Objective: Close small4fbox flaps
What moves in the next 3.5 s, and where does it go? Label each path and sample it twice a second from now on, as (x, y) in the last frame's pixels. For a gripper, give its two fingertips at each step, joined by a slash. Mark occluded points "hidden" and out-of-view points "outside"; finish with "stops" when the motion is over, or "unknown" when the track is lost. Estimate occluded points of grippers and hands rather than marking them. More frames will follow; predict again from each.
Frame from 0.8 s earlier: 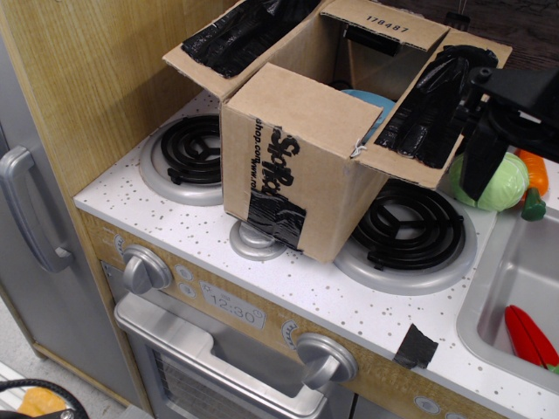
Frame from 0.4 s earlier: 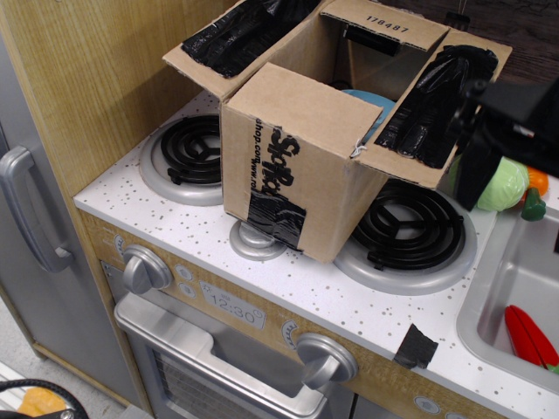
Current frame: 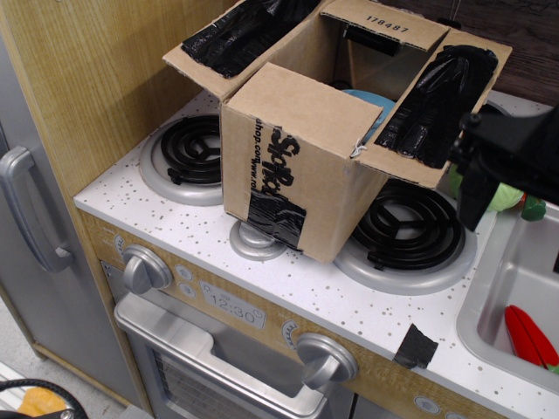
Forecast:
cardboard box flap with black tape: (438, 107) (434, 111) (430, 116) (431, 88) (417, 77) (397, 74) (378, 80) (363, 86)
black robot gripper: (472, 230)/(556, 273) (453, 232)/(528, 275) (435, 233)/(501, 277) (436, 163)/(498, 213) (413, 125)/(466, 178) (387, 96)/(434, 152) (355, 93)/(401, 144) (328, 96)/(373, 141)

